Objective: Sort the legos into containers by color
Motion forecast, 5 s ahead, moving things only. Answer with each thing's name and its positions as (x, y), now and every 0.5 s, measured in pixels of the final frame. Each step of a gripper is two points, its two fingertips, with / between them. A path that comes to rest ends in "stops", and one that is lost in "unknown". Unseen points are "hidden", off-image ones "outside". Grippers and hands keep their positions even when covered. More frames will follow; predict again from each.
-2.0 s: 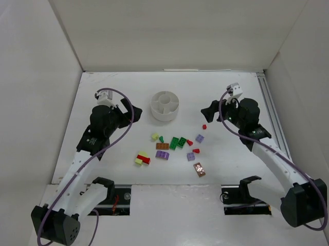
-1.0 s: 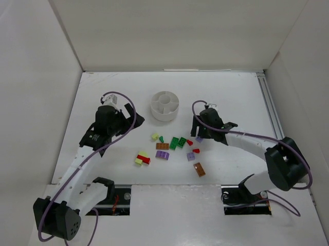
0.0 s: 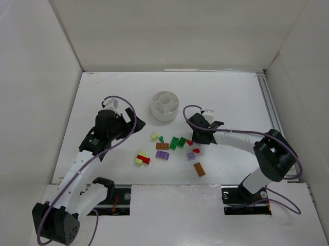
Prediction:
robot's left gripper: (129, 129)/(144, 123) (131, 130)/(146, 124) (131, 131)/(146, 124) (138, 135)/(154, 131) (156, 153)/(174, 155) (154, 155)/(171, 156) (160, 154)/(171, 154) (169, 111)/(180, 109) (169, 108)/(179, 104) (168, 111)/(177, 104) (167, 111)/(175, 104)
robot's right gripper: (196, 139)/(202, 140) (168, 100)/(174, 99) (166, 104)/(172, 101) (165, 107)/(177, 102) (201, 109)/(215, 106) (208, 114)/(222, 112) (212, 113)/(226, 111) (217, 111)/(232, 110) (220, 113)/(235, 112) stops

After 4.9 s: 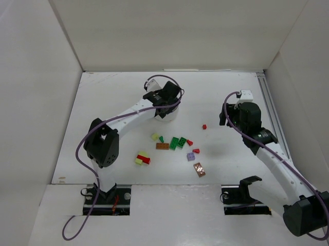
small light purple square brick: (191, 156) (191, 156) (191, 156) (191, 156) (191, 156) hidden hidden hidden hidden (174, 106) (174, 106)
robot's left gripper: (167, 111)/(175, 104) (167, 112)/(177, 104) (166, 113)/(177, 103) (167, 113)/(185, 105) (141, 130)/(159, 124) (136, 135)/(153, 127) (133, 136)/(150, 127) (130, 132)/(147, 124) (130, 131)/(147, 124) (138, 132)/(155, 128) (144, 139)/(159, 136)
robot's right gripper: (220, 114)/(235, 114) (220, 114)/(235, 114) (220, 114)/(235, 114) (207, 123)/(222, 119) (187, 156)/(198, 149) (186, 158)/(194, 154) (183, 145)/(188, 142) (170, 107)/(175, 104) (165, 107)/(173, 101) (173, 107)/(183, 100) (197, 113)/(209, 108)

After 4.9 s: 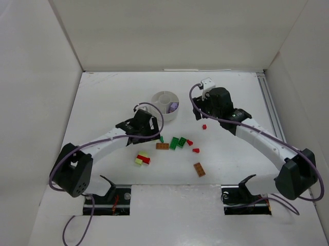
small lime brick: hidden hidden hidden (154, 139) hidden hidden (159, 110) stops
robot's left gripper: (144, 139)/(159, 136) (146, 136)/(159, 132) (148, 138)/(159, 135) (151, 138)/(157, 136) (155, 106)/(161, 104) (156, 104)/(162, 102) (155, 104)/(163, 102) (149, 105)/(166, 101) (119, 138)/(134, 125) (116, 145)/(129, 130) (115, 146)/(128, 131)
robot's right gripper: (194, 110)/(206, 105) (203, 113)/(215, 108) (204, 114)/(217, 109) (205, 114)/(218, 110) (208, 114)/(222, 110) (211, 113)/(226, 109) (211, 113)/(226, 110) (208, 115)/(221, 110) (164, 150)/(169, 138) (147, 164)/(151, 151) (146, 162)/(149, 154)

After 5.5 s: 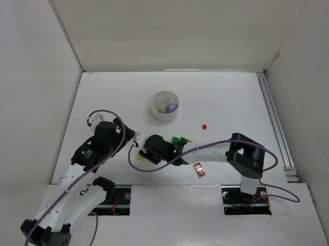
long red brick: hidden (152, 137) (154, 135) (154, 133) (161, 122) (170, 115) (192, 111) (191, 114) (189, 117) (179, 133) (174, 140)
lime square brick: (140, 157) (147, 139) (148, 135) (148, 133) (147, 136) (145, 138) (154, 109) (157, 108) (159, 109) hidden hidden
lime curved brick: hidden hidden hidden (154, 126) (163, 117) (172, 109) (194, 106) (194, 108) (191, 112) (179, 127) (172, 135)
robot's left gripper: (120, 145)/(134, 132) (135, 135)/(148, 127) (143, 131)/(154, 126) (145, 129)/(150, 127) (146, 129)/(150, 126) (142, 134)/(146, 132) (149, 106)/(154, 104) (154, 105)/(159, 103) (153, 104)/(162, 101) (155, 105)/(169, 102) (161, 128)/(168, 130)
robot's right gripper: (148, 157)/(150, 153) (155, 137)/(159, 134) (153, 137)/(156, 134) (154, 136)/(157, 133) (157, 132)/(160, 130) (171, 119)/(174, 118) (192, 116)/(197, 114) (193, 118)/(196, 115) (189, 122)/(193, 119) (181, 135)/(181, 130) (178, 140)/(178, 135)

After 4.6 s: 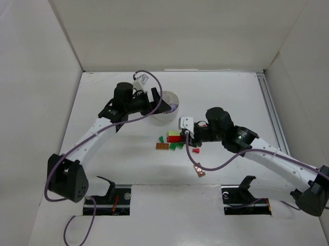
long red brick: (175, 139) (173, 140) (172, 142) (169, 138) (169, 137) (169, 151) (180, 133) (202, 106) (205, 106) (203, 108) (188, 102)
lime curved brick: (174, 133) (171, 136) (168, 138) hidden hidden (159, 116) (153, 103) (155, 105) stops
robot's left gripper: (159, 109)/(170, 107) (161, 128)/(168, 131) (162, 130)/(169, 133) (164, 130)/(168, 132) (165, 130)/(167, 130) (155, 113)/(158, 111) (149, 99)/(153, 97) (151, 103)/(156, 101) (152, 103)/(157, 101) (149, 105)/(162, 101) (141, 98)/(158, 93)
robot's right gripper: (177, 141)/(178, 135) (177, 143)/(177, 137) (174, 143)/(173, 138) (171, 140)/(171, 134) (171, 138)/(171, 133) (172, 155)/(172, 150) (184, 132)/(187, 128) (205, 111)/(210, 109) (206, 111)/(210, 109) (204, 113)/(208, 110) (192, 107)/(196, 104)

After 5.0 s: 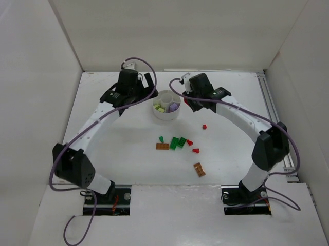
long red brick: (188, 101) (180, 99) (177, 99) stops
robot's left gripper: (140, 98)/(157, 92) (127, 108)/(145, 101) (126, 110)/(144, 103) (127, 111)/(144, 104) (128, 111)/(145, 104) (131, 113)/(147, 107) (135, 128)/(151, 121) (133, 128)/(149, 122) (133, 129)/(149, 122) (134, 128)/(150, 122) (134, 125)/(151, 119)
robot's right gripper: (192, 106)/(195, 104) (185, 104)/(189, 101) (182, 104)/(185, 101) (180, 101)/(183, 99) (179, 102)/(185, 97) (187, 111)/(192, 107) (186, 144)/(194, 136) (184, 144)/(191, 139) (189, 142)/(190, 140) (182, 95)/(184, 94) (175, 99)/(178, 96)

